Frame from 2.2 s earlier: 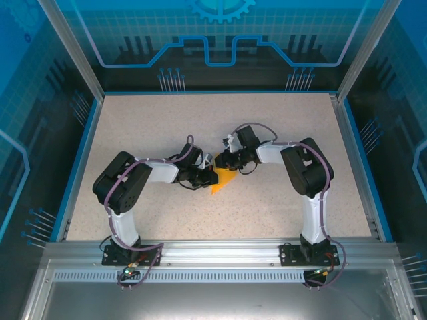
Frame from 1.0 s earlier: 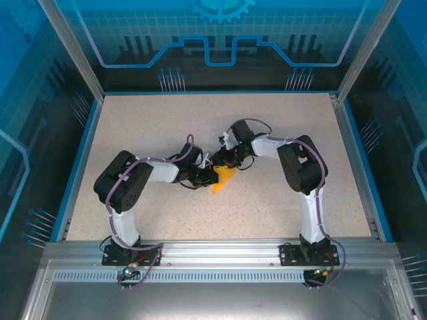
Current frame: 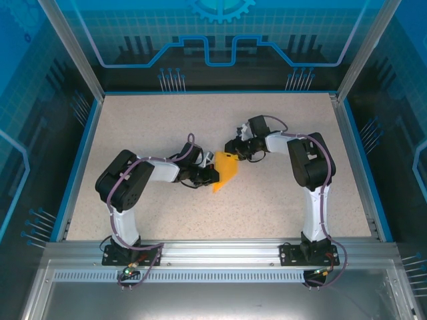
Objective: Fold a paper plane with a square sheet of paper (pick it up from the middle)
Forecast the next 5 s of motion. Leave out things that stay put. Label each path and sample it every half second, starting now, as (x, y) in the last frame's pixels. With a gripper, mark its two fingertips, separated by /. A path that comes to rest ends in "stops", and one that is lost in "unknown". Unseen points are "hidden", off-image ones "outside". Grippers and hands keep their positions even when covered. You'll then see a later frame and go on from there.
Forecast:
robot's left gripper: (219, 182)/(219, 182) (219, 182)/(219, 182) (219, 182)/(219, 182) (219, 182)/(219, 182) (219, 183)/(219, 182) (219, 183)/(219, 183) (217, 185)/(218, 185) (210, 181)/(215, 179) stops
robot's right gripper: (224, 153)/(228, 155) (228, 150)/(232, 153) (232, 148)/(236, 151) (227, 153)/(228, 153) (229, 156)/(230, 157) (233, 149)/(235, 150) (238, 153)/(242, 156) (233, 170)/(239, 174) (230, 173)/(237, 176) stops

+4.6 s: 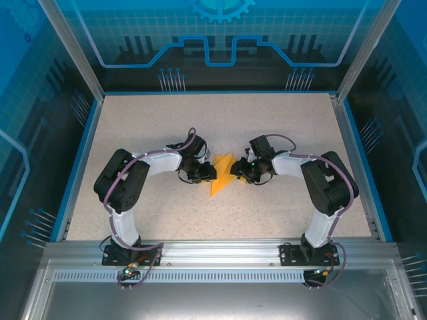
orange folded paper: (222, 172) (222, 172) (222, 172) (221, 172) (221, 172) (221, 172) (220, 172) (221, 173) (227, 176) (232, 179) (230, 182)
robot's left gripper: (209, 181)/(215, 180) (209, 181)/(214, 180) (209, 181)/(213, 180) (209, 181)/(213, 180) (209, 181)/(212, 180) (209, 181)/(212, 180) (210, 181)/(212, 180) (209, 181)/(212, 181) (204, 180)/(208, 179) (170, 172)/(177, 169) (161, 175)/(170, 170)
robot's right gripper: (231, 174)/(237, 178) (230, 173)/(236, 178) (228, 173)/(234, 177) (224, 171)/(230, 175) (228, 172)/(235, 176) (225, 171)/(232, 175) (218, 167)/(225, 172) (217, 170)/(222, 173) (222, 168)/(222, 168) (247, 168)/(247, 168) (212, 188)/(222, 183)

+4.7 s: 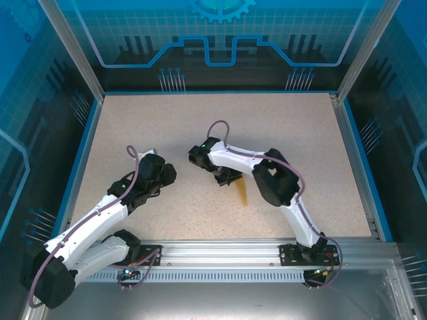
orange folded paper: (234, 181) (227, 183) (220, 185) (222, 185) (223, 185) (223, 185) (223, 185) (224, 185) (225, 185) (228, 185) (230, 185)
robot's left gripper: (162, 173)/(171, 170) (166, 178)/(177, 173) (192, 182)/(201, 179) (200, 184)/(209, 180) (203, 185)/(212, 181) (206, 187)/(214, 182) (209, 187)/(217, 182) (214, 184)/(218, 181) (217, 181)/(217, 180) (217, 181)/(218, 181) (220, 179)/(222, 178)
robot's right gripper: (238, 178)/(239, 178) (208, 181)/(223, 178) (220, 179)/(222, 179) (227, 184)/(228, 185) (227, 183)/(229, 184) (227, 183)/(229, 184) (227, 183)/(229, 184) (227, 183)/(229, 184) (231, 182)/(235, 183) (230, 185)/(235, 187) (232, 187)/(236, 189)

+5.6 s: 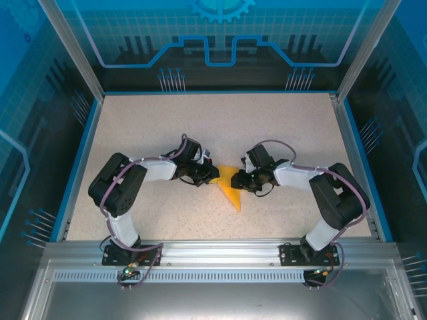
robot's left gripper: (220, 179)/(220, 178) (220, 179)/(220, 179) (220, 179)/(220, 179) (220, 179)/(220, 179) (220, 179)/(220, 179) (220, 180)/(220, 180) (219, 180)/(220, 180) (220, 180)/(220, 180) (219, 180)/(220, 180) (214, 178)/(218, 175) (202, 169)/(211, 163)
robot's right gripper: (232, 186)/(238, 188) (226, 194)/(236, 190) (223, 198)/(232, 191) (225, 189)/(237, 185) (227, 189)/(234, 189) (226, 197)/(236, 194) (226, 202)/(236, 195) (225, 197)/(231, 192) (228, 196)/(233, 192) (231, 191)/(231, 191) (229, 192)/(229, 192)

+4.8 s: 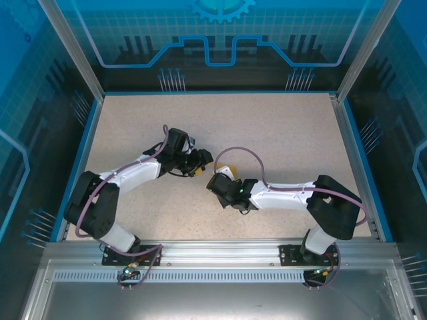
robot's left gripper: (204, 169)/(212, 162) (203, 171)/(211, 165) (211, 177)/(219, 170) (216, 176)/(224, 168) (215, 180)/(221, 175) (218, 178)/(218, 177) (217, 178)/(218, 178) (217, 178)/(217, 178) (211, 178)/(218, 173) (202, 172)/(210, 165) (207, 175)/(211, 172)
robot's right gripper: (228, 190)/(229, 190) (232, 194)/(232, 193) (230, 191)/(230, 191) (229, 191)/(230, 191) (221, 193)/(223, 192) (220, 197)/(225, 194) (220, 202)/(227, 197) (225, 198)/(227, 197) stops

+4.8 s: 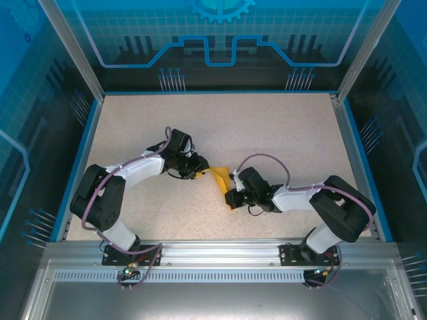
robot's left gripper: (204, 173)/(208, 170) (217, 175)/(220, 173) (222, 175)/(225, 173) (220, 177)/(224, 174) (223, 180)/(227, 177) stops
robot's right gripper: (226, 198)/(226, 198) (224, 198)/(224, 197) (223, 197)/(224, 197) (224, 196)/(224, 196) (224, 196)/(224, 196) (223, 196)/(225, 196) (225, 200)/(226, 200) (225, 202)/(227, 202) (225, 204)/(226, 204) stops

